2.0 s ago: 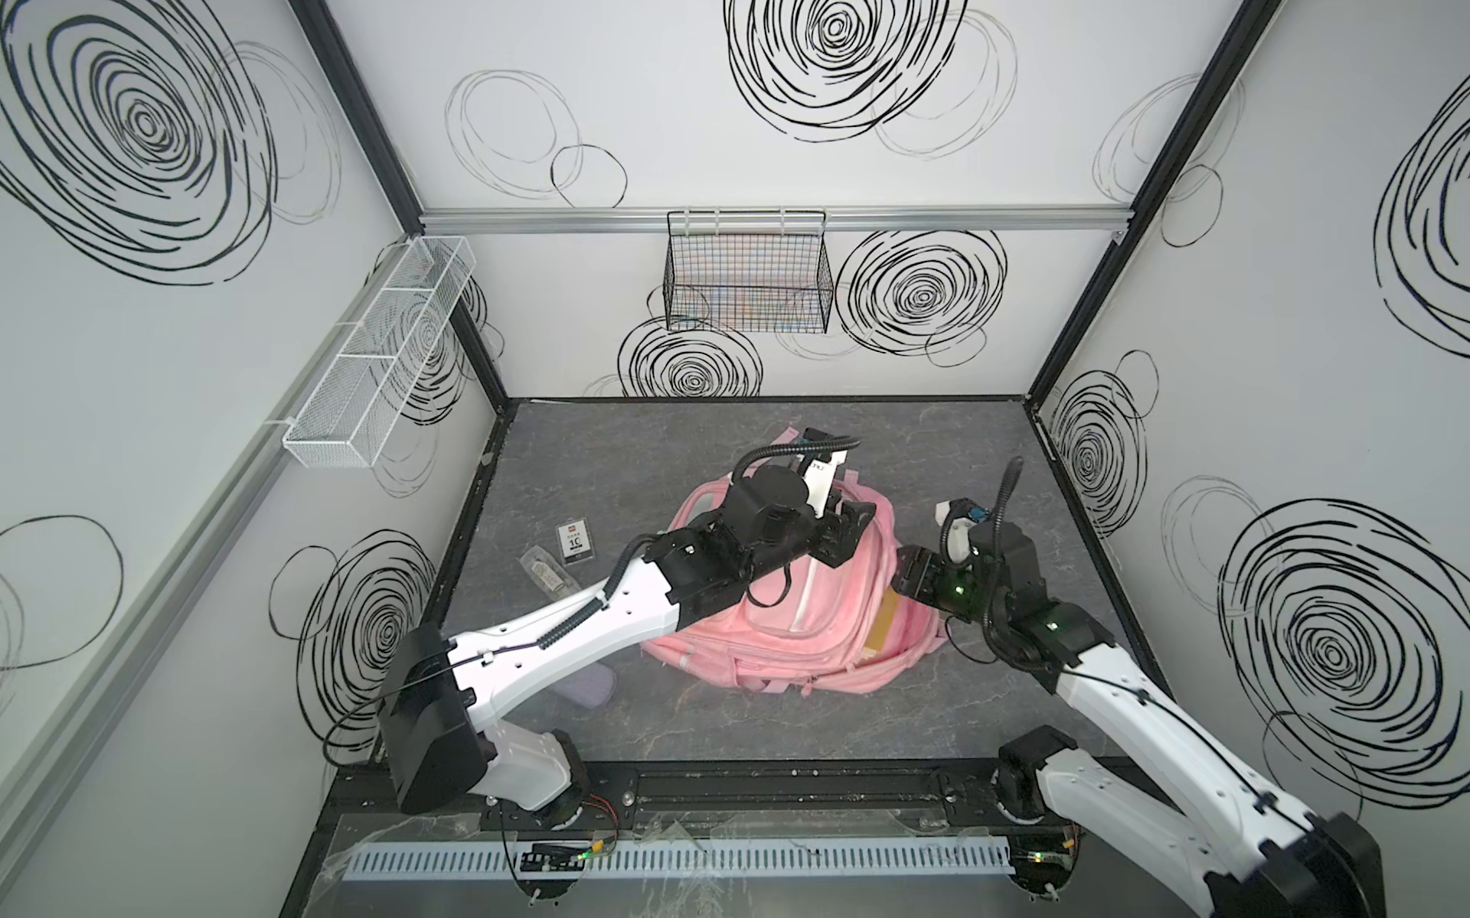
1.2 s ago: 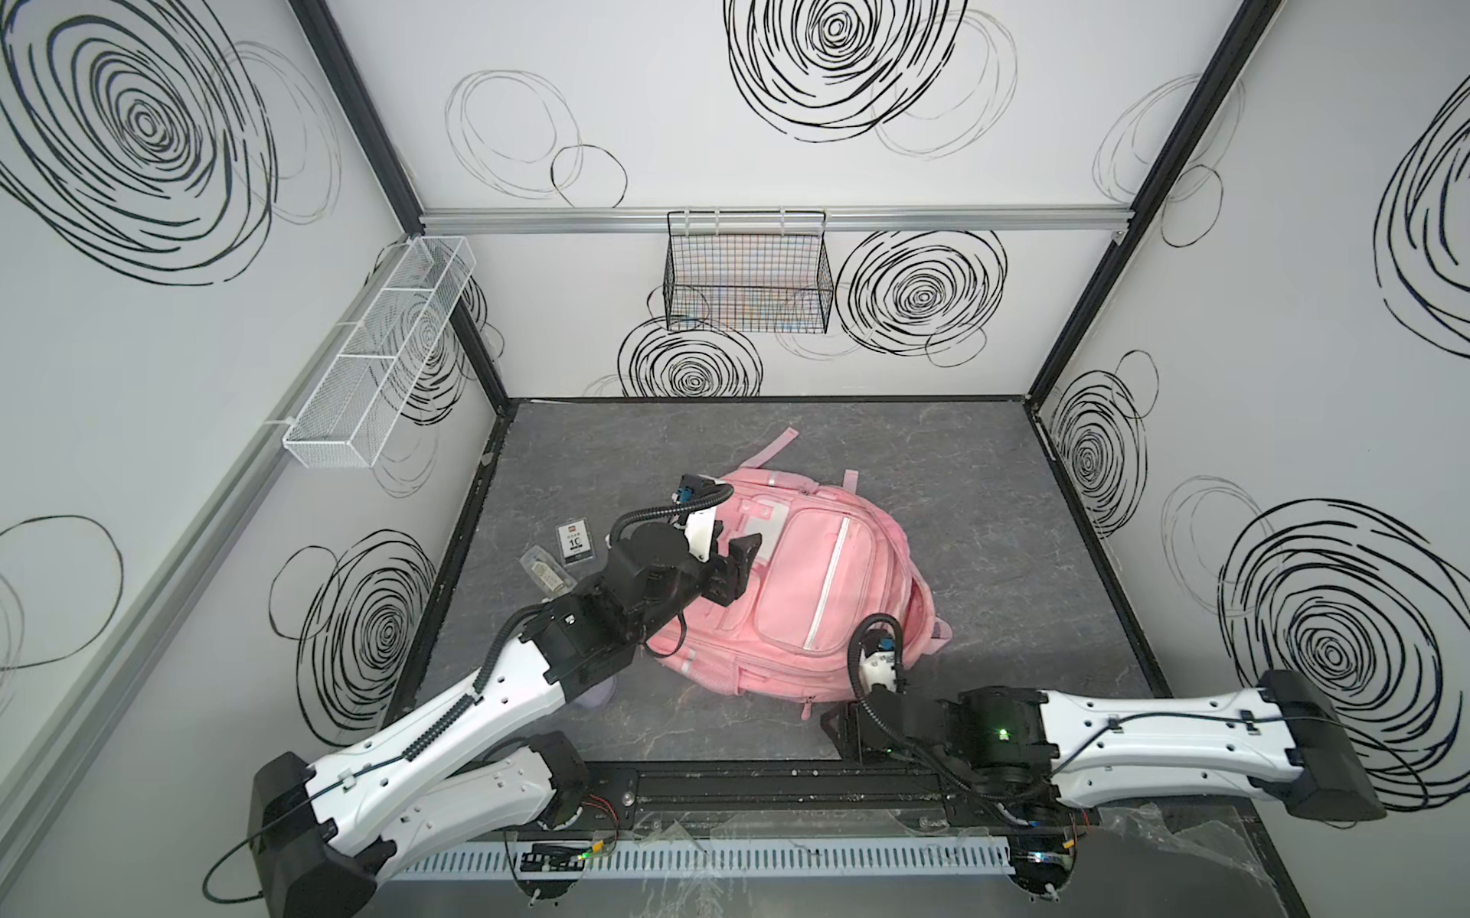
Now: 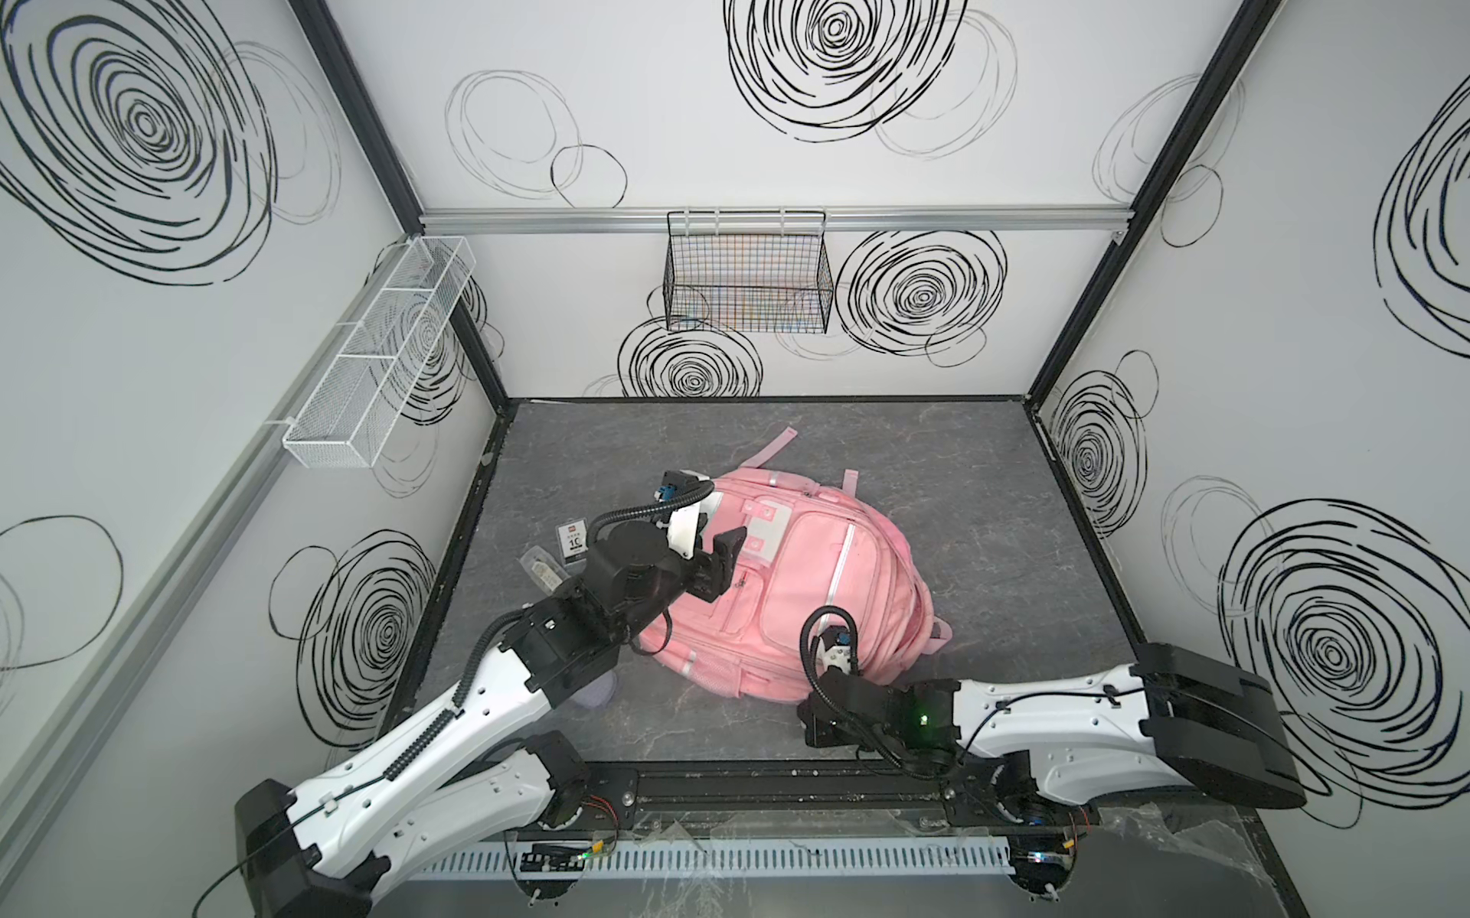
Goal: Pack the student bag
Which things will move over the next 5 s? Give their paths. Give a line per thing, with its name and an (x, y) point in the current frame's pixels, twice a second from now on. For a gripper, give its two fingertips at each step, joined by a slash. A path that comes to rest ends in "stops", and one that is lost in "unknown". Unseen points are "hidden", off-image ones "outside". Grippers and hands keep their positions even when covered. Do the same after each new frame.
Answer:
pink backpack: (786, 585) (787, 579) (783, 574) (781, 565) (765, 555) (757, 564) (750, 572) (745, 580) (746, 588) stops
robot's left gripper: (708, 516)/(744, 530) (784, 620)/(790, 676) (799, 666)/(798, 699) (796, 655)/(796, 656) (773, 630)/(773, 631) (732, 630)/(733, 631) (799, 611)/(808, 664) (808, 636)/(813, 677) (808, 662)/(808, 663) (783, 672)/(783, 674) (747, 674)/(747, 676)
robot's right gripper: (801, 710)/(801, 710) (811, 684)/(811, 684) (808, 688)/(808, 688) (808, 673)/(808, 673) (824, 646)/(824, 646) (865, 651)/(865, 651) (833, 670)/(833, 670) (827, 680)/(828, 679) (837, 659)/(837, 659) (887, 623)/(888, 623) (898, 613)/(899, 613)

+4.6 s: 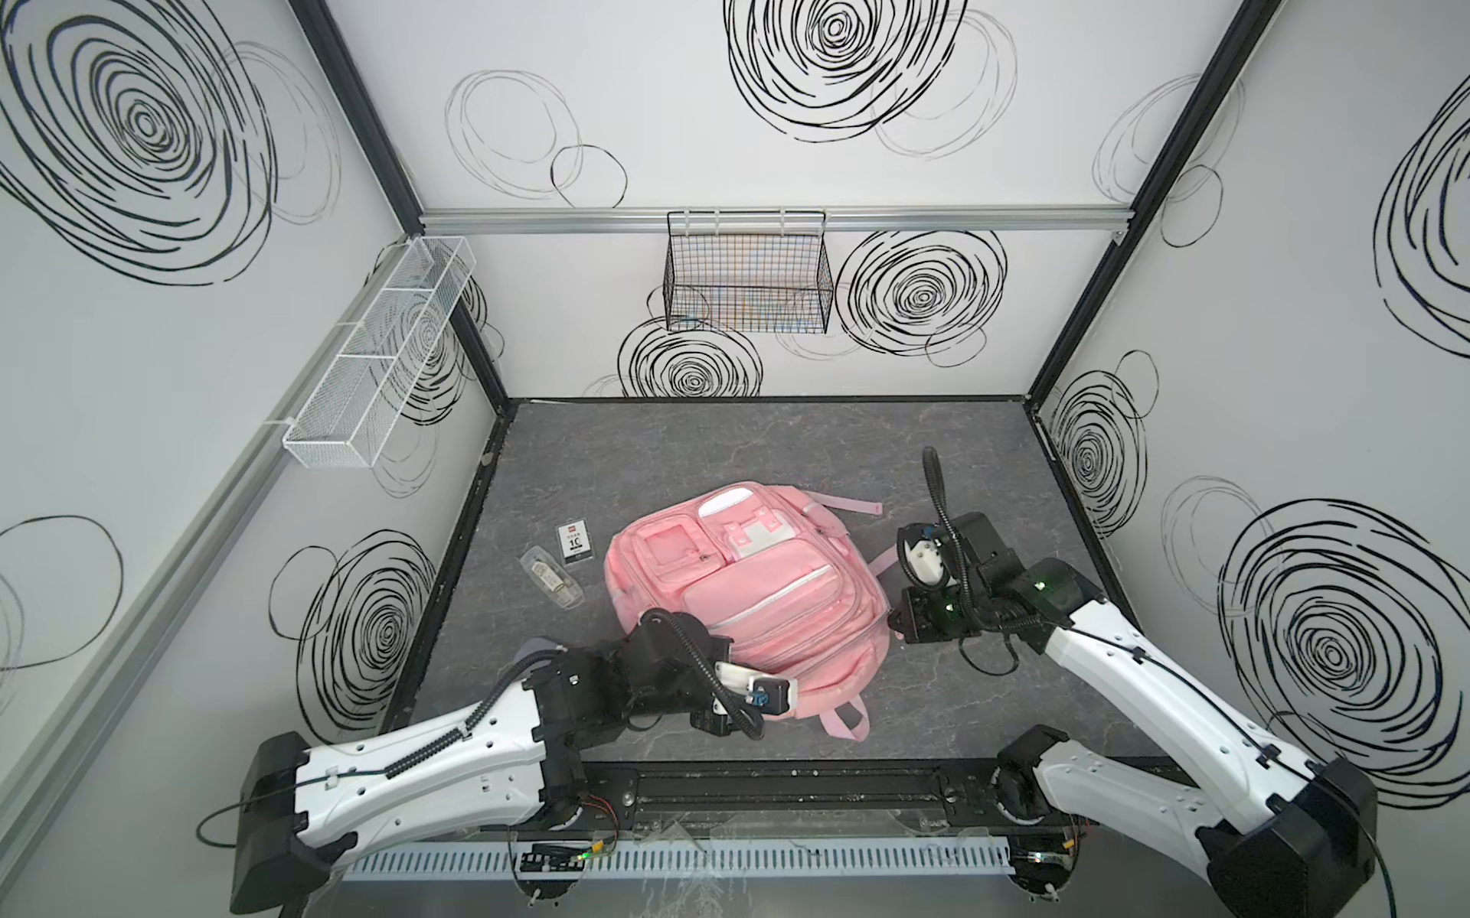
robot's left gripper: (775, 677)/(775, 679) (743, 673)/(743, 675) (736, 664)/(735, 694) (812, 646)/(821, 700) (834, 685)/(844, 725) (824, 677)/(836, 708) (828, 691)/(829, 692) (793, 669)/(794, 671) (791, 667)/(795, 679) (785, 579)/(809, 614) (647, 549)/(686, 553)
robot's right gripper: (893, 619)/(893, 619) (897, 611)/(897, 611) (888, 613)/(888, 613) (863, 636)/(863, 636) (859, 628)/(859, 628) (861, 629)/(861, 629) (861, 629)/(861, 629) (879, 607)/(880, 607) (880, 589)/(892, 594) (894, 565)/(914, 569) (871, 539)/(902, 516)

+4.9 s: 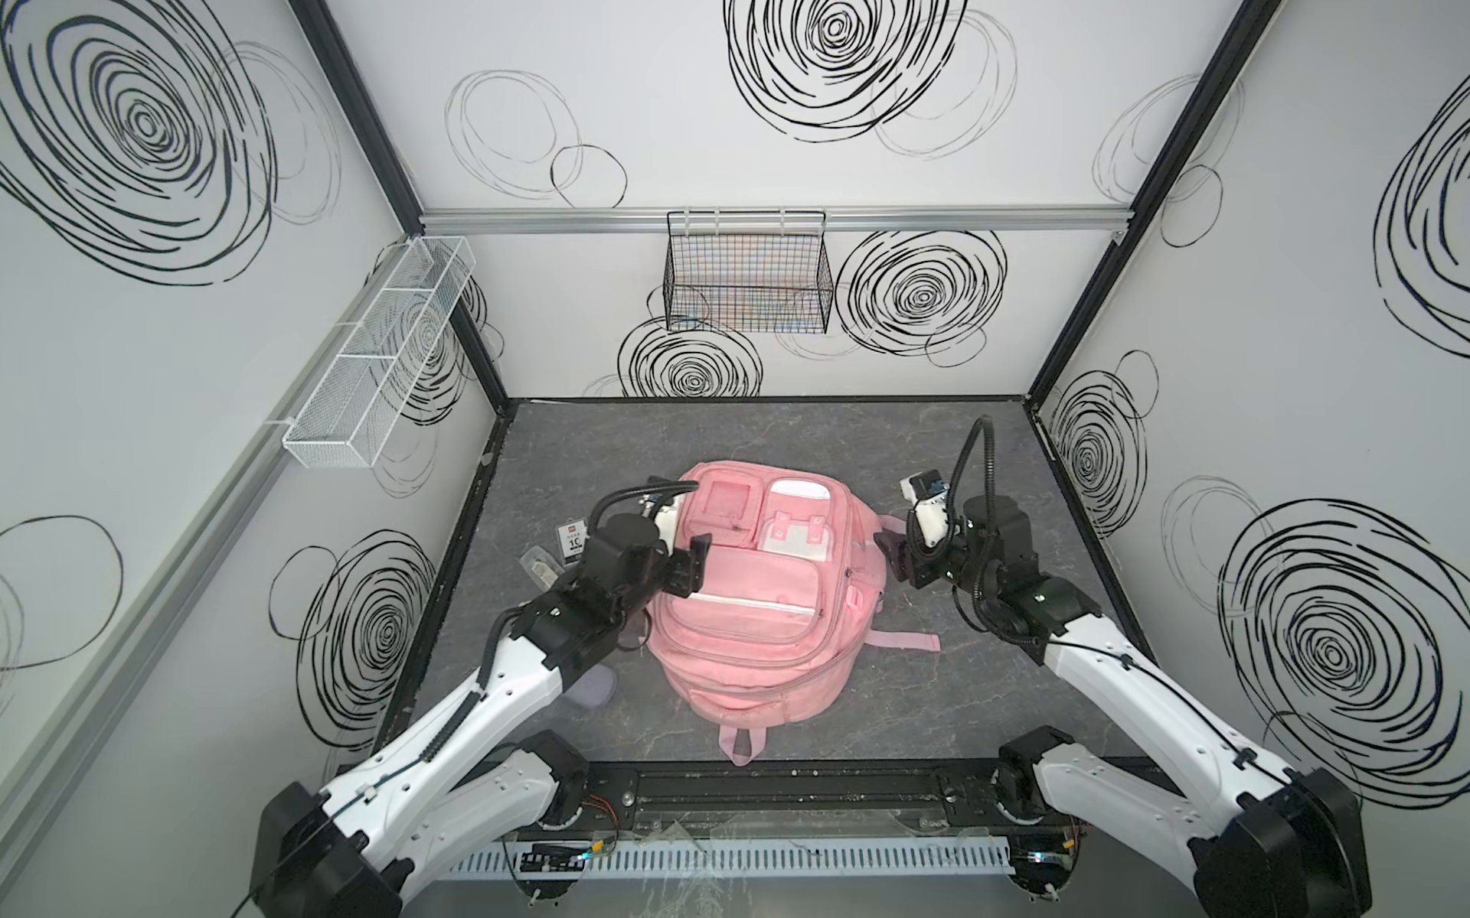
robot's left gripper: (669, 529)/(709, 540) (651, 600)/(686, 595) (650, 628)/(682, 617) (656, 631)/(686, 619) (657, 609)/(690, 601) (633, 581)/(669, 570) (625, 594)/(661, 582) (632, 601)/(666, 590) stops
robot's right gripper: (874, 536)/(906, 518) (868, 560)/(893, 536) (851, 586)/(870, 561) (850, 569)/(854, 563) (852, 558)/(867, 545) (853, 537)/(866, 541) (846, 561)/(860, 574) (843, 562)/(854, 580) (841, 548)/(850, 562) stops

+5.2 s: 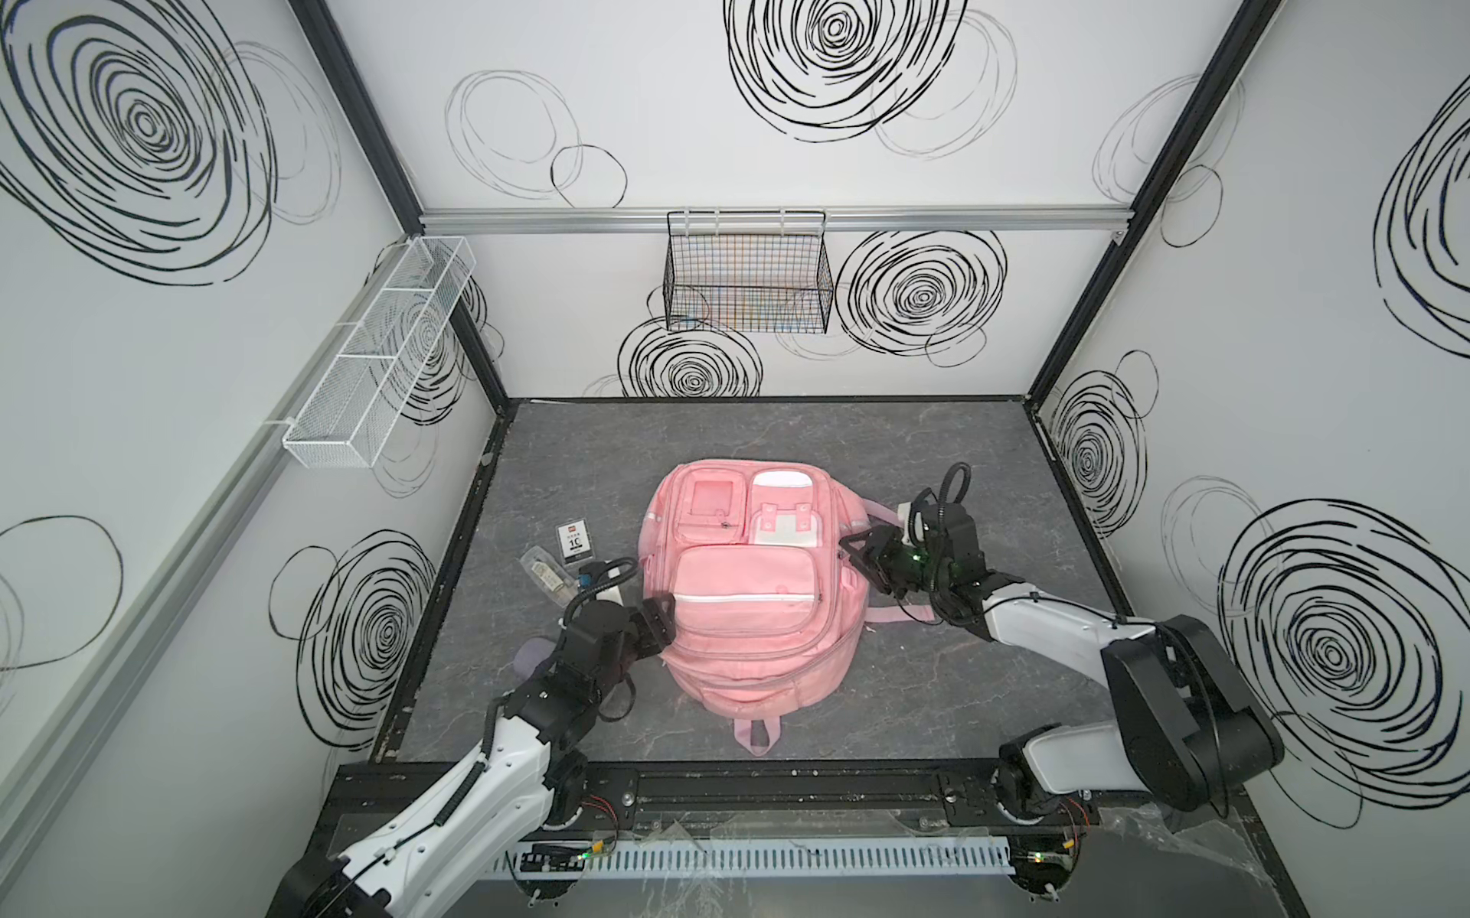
pink backpack: (753, 585) (753, 585) (753, 585) (753, 585) (753, 585) (753, 585) (753, 585) (753, 585) (753, 582) (755, 592) (751, 624)
robot's right gripper: (839, 541)/(848, 556) (840, 542)/(848, 558) (843, 544)/(851, 560) (839, 537)/(845, 554) (838, 538)/(843, 556) (837, 538)/(841, 554) (837, 536)/(839, 540) (837, 535)/(838, 536) (833, 526)/(834, 527) (828, 542)/(829, 542) (823, 567)/(824, 566)

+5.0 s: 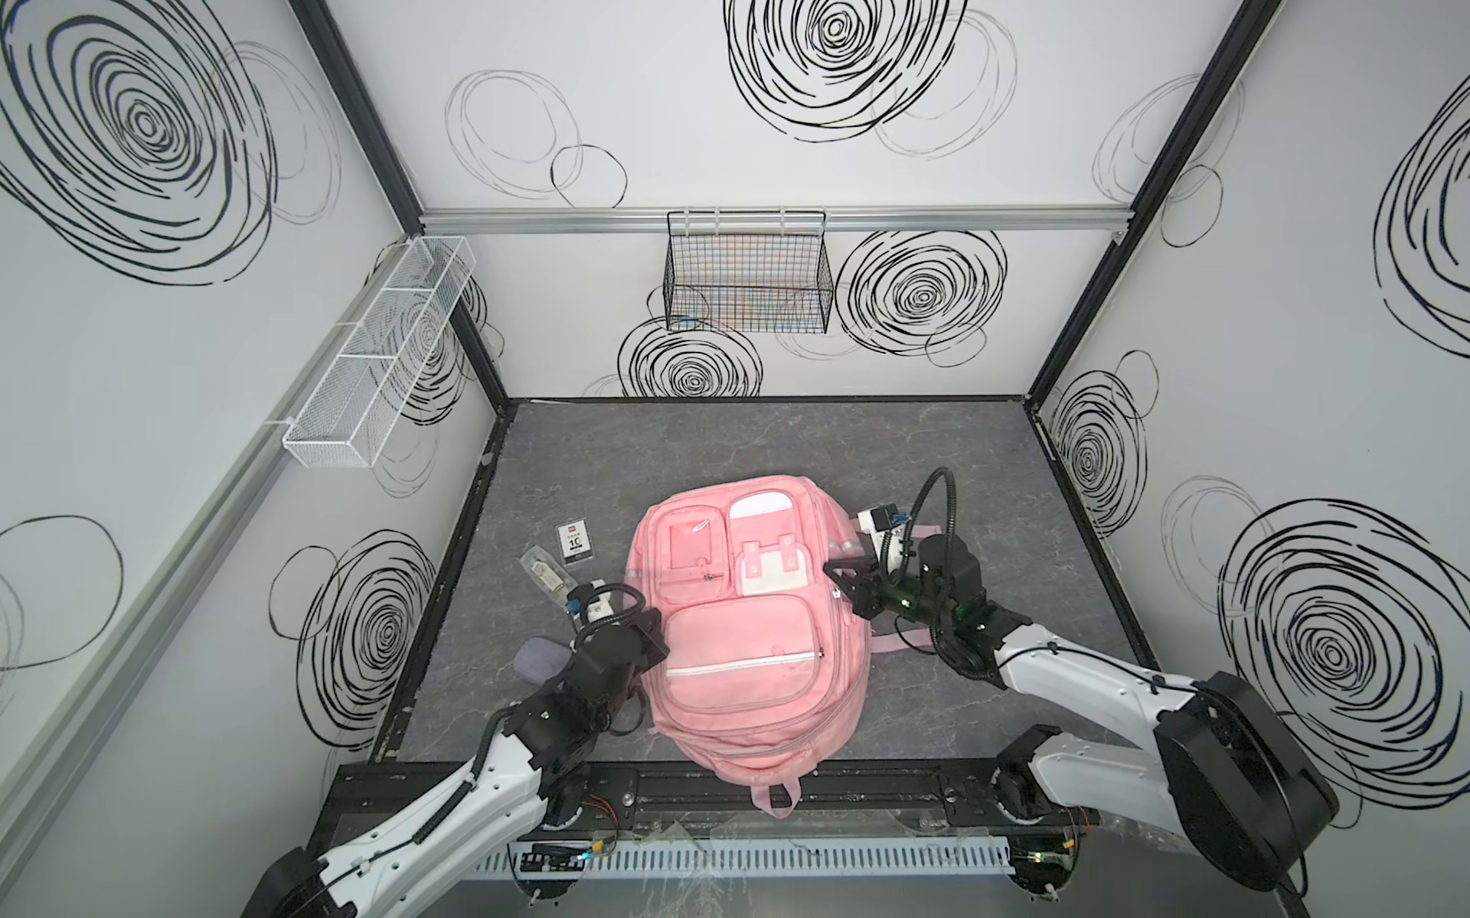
robot's left gripper: (657, 612)/(657, 612) (713, 493)/(752, 491) (776, 510)/(803, 510) (763, 506)/(787, 500) (760, 503)/(782, 495) (760, 503)/(781, 494) (760, 505)/(797, 511) (816, 588)/(846, 619) (818, 590)/(850, 620) (828, 596)/(861, 628) (826, 600)/(856, 630)
robot's right gripper: (823, 567)/(824, 566) (834, 529)/(835, 529) (817, 516)/(818, 515) (840, 537)/(841, 537) (856, 561)/(857, 560) (854, 592)/(855, 591) (870, 567)/(871, 567) stops

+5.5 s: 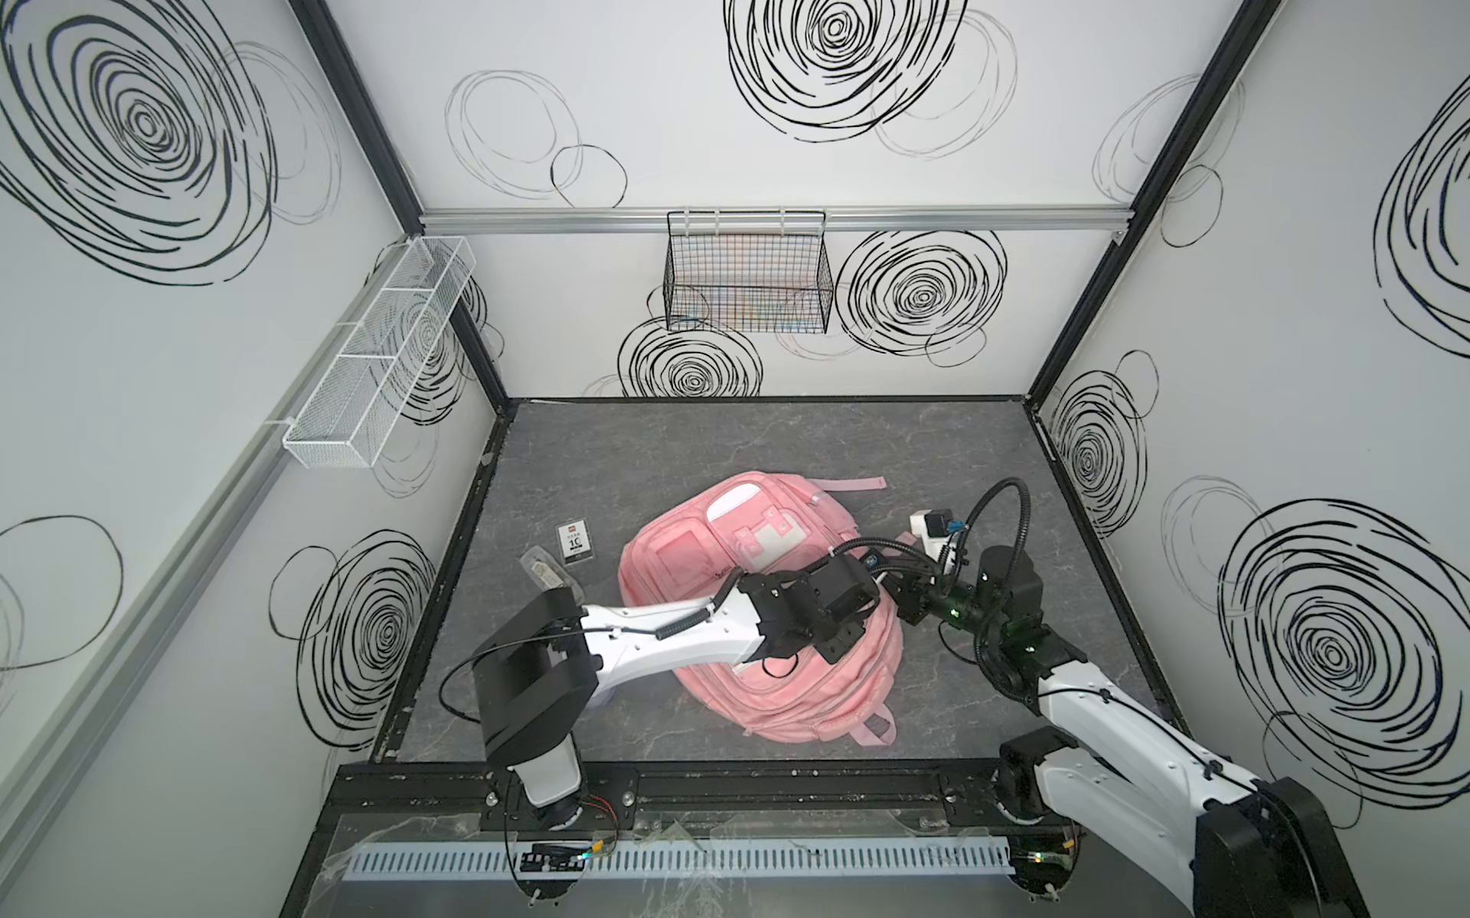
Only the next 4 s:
robot's left gripper: (841, 611)/(846, 616) (834, 574)/(836, 575) (832, 556)/(833, 556) (830, 537)/(832, 537) (832, 522)/(833, 522) (832, 521)/(834, 521) (818, 504)/(849, 503) (659, 489)/(695, 486) (535, 556)/(572, 540)
robot's right gripper: (868, 562)/(868, 561) (877, 556)/(878, 556) (861, 595)/(861, 594) (834, 640)/(835, 639) (813, 662)/(813, 661) (788, 666)/(792, 657) (798, 685)/(815, 642) (716, 650)/(741, 593) (624, 698)/(651, 638)

